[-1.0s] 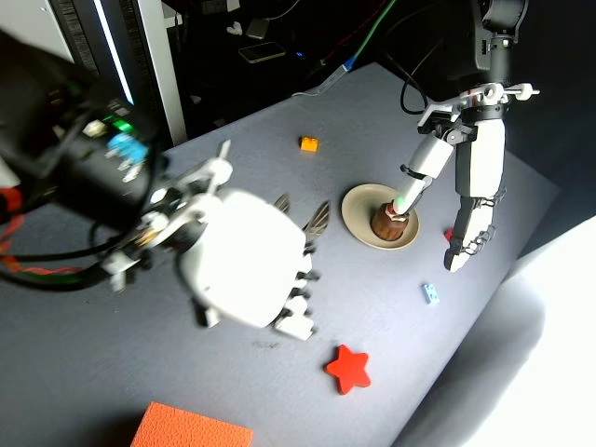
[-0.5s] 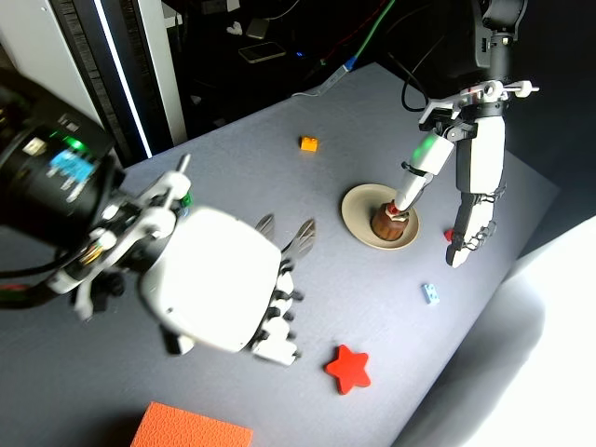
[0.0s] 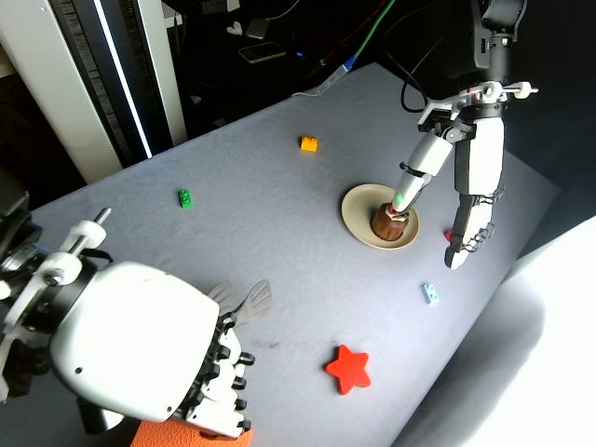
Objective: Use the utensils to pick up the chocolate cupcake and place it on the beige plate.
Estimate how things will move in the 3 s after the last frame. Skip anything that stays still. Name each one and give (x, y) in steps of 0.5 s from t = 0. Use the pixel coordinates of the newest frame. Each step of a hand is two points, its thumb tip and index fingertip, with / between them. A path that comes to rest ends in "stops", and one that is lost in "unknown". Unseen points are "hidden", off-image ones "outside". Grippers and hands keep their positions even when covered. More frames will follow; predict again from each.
white-handled metal tongs: (175, 353) (183, 354) (210, 321) (236, 288) (258, 264) (262, 278) (266, 292)
left robot hand: (175, 321)/(212, 337) (182, 321)/(220, 337) (209, 292)/(244, 308) (235, 263)/(268, 279) (254, 237)/(288, 255) (239, 225)/(292, 252) (225, 213)/(297, 250)

